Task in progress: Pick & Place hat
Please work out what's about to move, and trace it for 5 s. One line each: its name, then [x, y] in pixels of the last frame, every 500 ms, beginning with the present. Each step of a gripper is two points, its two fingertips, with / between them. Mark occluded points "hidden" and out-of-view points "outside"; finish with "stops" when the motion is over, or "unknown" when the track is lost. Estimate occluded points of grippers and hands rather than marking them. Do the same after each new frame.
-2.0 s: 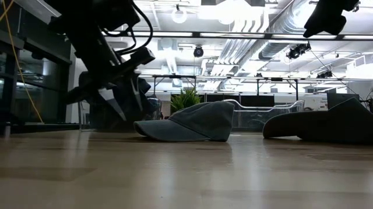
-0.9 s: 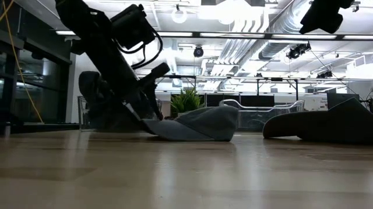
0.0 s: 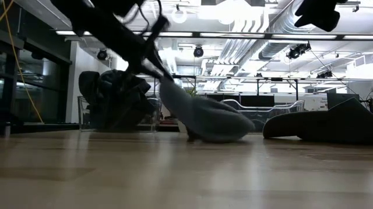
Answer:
gray baseball cap: [204, 116] [198, 63] [198, 59] [199, 56] [198, 54] [198, 53] [198, 52] [195, 57] [212, 53] [240, 53] [260, 60]
robot's left gripper: [173, 81]/[173, 81] [167, 23]/[167, 23] [166, 10]/[166, 10] [165, 6]/[165, 6] [164, 3]/[164, 3] [164, 3]/[164, 3] [165, 6]/[165, 6] [162, 18]/[163, 11] outside outside outside
robot's right gripper: [297, 15]/[296, 25] outside/[282, 9] outside/[250, 9] [227, 8]/[223, 27] [219, 19]/[213, 40] [218, 19]/[213, 32] [217, 23]/[217, 24] [211, 32]/[211, 33] [218, 32]/[217, 33] [241, 37]/[241, 37] [257, 56]/[257, 56]

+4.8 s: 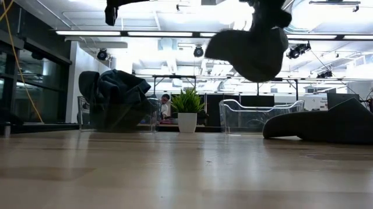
gray baseball cap: [251, 54] [274, 69] [278, 82] [282, 96] [282, 104] [278, 109] [277, 111] [278, 109] stops
robot's left gripper: outside outside [147, 4]/outside [147, 7]/outside [146, 10]/[147, 0] stops
robot's right gripper: [248, 45]/[248, 45] [268, 68]/[268, 68] [277, 80]/[277, 80] [283, 90]/[282, 89] [284, 104]/[284, 104] [281, 111]/[279, 111] [285, 112]/[279, 108] [283, 96]/[273, 89] [284, 96]/[275, 89] [288, 103]/[280, 98] [278, 93]/[273, 89]

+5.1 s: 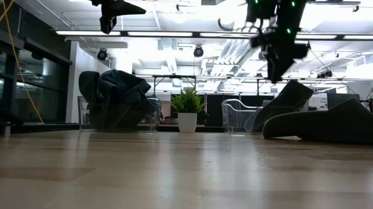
dark green baseball cap: [328, 123] [328, 123] [328, 123] [328, 123] [328, 123] [328, 123] [328, 123] [328, 123] [328, 123] [325, 123] [320, 123]
robot's left gripper: [145, 11]/[146, 1] [145, 11]/[146, 1] [145, 11]/[146, 1] [144, 14]/[145, 4] [142, 19]/[143, 10] stops
robot's right gripper: [272, 85]/[269, 82] [265, 50]/[266, 57] [294, 45]/[294, 59] [329, 53]/[328, 63] [349, 64]/[352, 73] outside outside [339, 119]/[358, 122] [314, 123]/[334, 128] [313, 130]/[330, 135] [311, 130]/[320, 133]

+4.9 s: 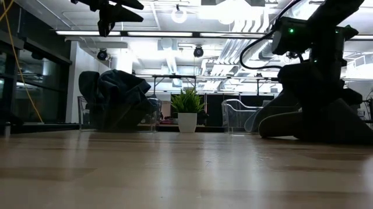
dark green baseball cap: [321, 123] [317, 122] [310, 115] [298, 98] [287, 80] [285, 64] [286, 47] [277, 23] [262, 11] [251, 21] [245, 33]
robot's right gripper: [310, 130]/[321, 133] [308, 130]/[309, 130] [307, 125]/[308, 126] [296, 99]/[297, 99] [284, 61]/[284, 61] [282, 43]/[283, 44] [291, 32]/[292, 33] [282, 3]/[282, 4] outside [250, 21]/[250, 22] [250, 31]/[250, 31]

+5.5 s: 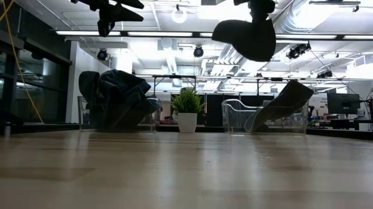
dark green baseball cap: [248, 39] [255, 57] [262, 75] [272, 86] [284, 92] [281, 96] [277, 103] [277, 104] [279, 103] [275, 100] [274, 99]
clear plastic bin: [265, 117] [265, 117] [265, 117] [266, 117] [268, 117] [269, 117] [269, 117] [269, 117] [273, 117] stops
robot's right gripper: [252, 38]/[252, 38] [249, 59]/[249, 59] [261, 77]/[261, 77] [285, 78]/[284, 78] [302, 88]/[301, 87] [290, 91]/[290, 91] [286, 100]/[285, 100] [286, 101]/[283, 100] [291, 102]/[284, 99] [275, 90]/[269, 87] [260, 72]/[258, 72]

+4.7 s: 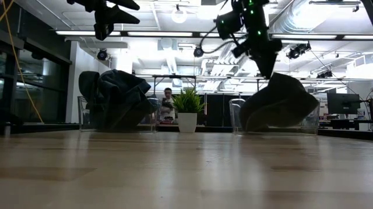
robot's left gripper: [139, 21]/[139, 11] [138, 21]/[139, 11] [121, 26]/[122, 18] [111, 26]/[111, 18] [97, 25]/[97, 16] [99, 45]/[98, 37] [101, 50]/[101, 42] [100, 60]/[100, 53] [99, 67]/[99, 59] stops
robot's right gripper: [271, 80]/[266, 78] [250, 64]/[250, 67] [230, 41]/[230, 41] [242, 45]/[242, 45] [254, 31]/[254, 31] [265, 42]/[265, 42] [270, 44]/[270, 44] [275, 57]/[275, 57] [278, 64]/[278, 64] [285, 80]/[285, 80] [284, 70]/[284, 70]

